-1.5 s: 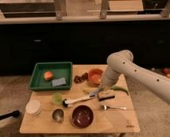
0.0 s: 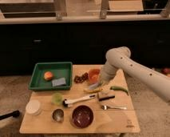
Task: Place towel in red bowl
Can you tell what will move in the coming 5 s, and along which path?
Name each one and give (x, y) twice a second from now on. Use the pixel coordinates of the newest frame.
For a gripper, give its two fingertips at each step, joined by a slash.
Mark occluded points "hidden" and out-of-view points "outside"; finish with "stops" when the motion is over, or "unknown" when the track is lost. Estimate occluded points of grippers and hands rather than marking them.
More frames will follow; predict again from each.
small gray-blue towel: (94, 86) (93, 84) (93, 82) (92, 79) (91, 77) (90, 76) (91, 76) (92, 75) (93, 74) (94, 74) (95, 73)
robot's right gripper: (100, 86)/(100, 85) (100, 84)/(99, 83) (99, 83)/(99, 82) (97, 80)/(97, 79) (96, 78)/(95, 77) (95, 77)/(94, 76) (96, 77)/(95, 76) (96, 76)/(95, 75) (97, 76)/(96, 74) (98, 76)/(97, 73) (99, 76)/(97, 72)

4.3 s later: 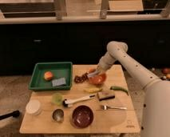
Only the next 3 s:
small gray-blue towel: (94, 74) (94, 73) (95, 73) (96, 72) (97, 74) (98, 78) (98, 78)
robot's right gripper: (98, 77)/(96, 73) (98, 75)/(97, 73) (100, 77)/(97, 71) (101, 78)/(97, 70) (102, 78)/(97, 68) (101, 75)/(99, 70) (102, 77)/(98, 69)

